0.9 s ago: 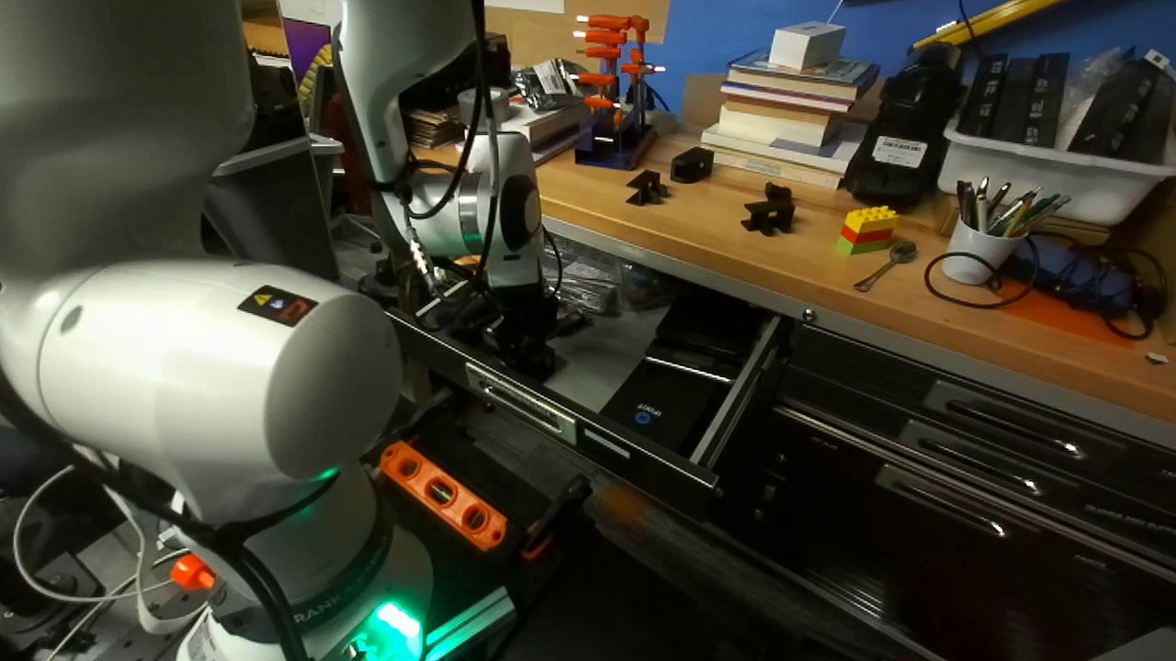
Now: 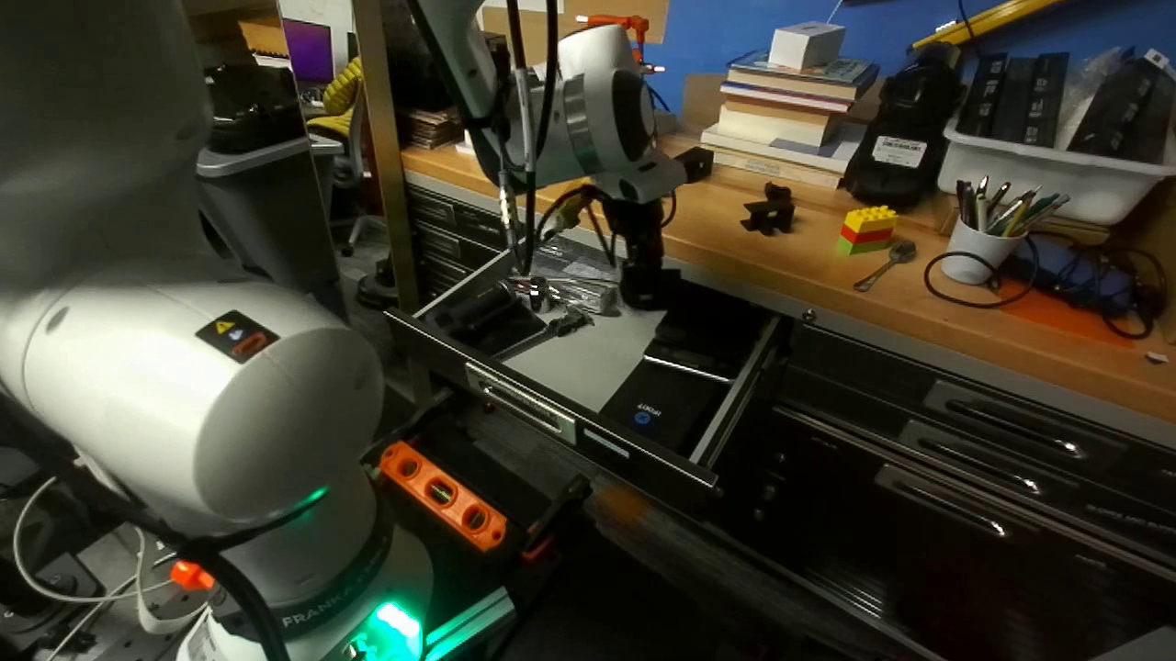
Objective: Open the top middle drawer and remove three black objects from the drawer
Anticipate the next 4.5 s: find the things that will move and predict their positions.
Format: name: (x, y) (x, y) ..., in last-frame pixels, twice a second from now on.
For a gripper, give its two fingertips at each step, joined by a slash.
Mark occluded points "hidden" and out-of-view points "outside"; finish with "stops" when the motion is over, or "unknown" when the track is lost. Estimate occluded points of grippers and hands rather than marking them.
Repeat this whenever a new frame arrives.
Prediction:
black plastic block: (649, 288) (726, 236) (775, 231) (795, 233) (803, 231) stops
gripper: (653, 309)/(658, 291) (734, 252)/(729, 235) (781, 248)/(771, 233) (803, 248)/(790, 234) (809, 249)/(786, 229) (797, 242)/(765, 227) (774, 225)/(729, 216) (723, 244)/(666, 234) (663, 244)/(600, 226) (645, 210)/(578, 192)

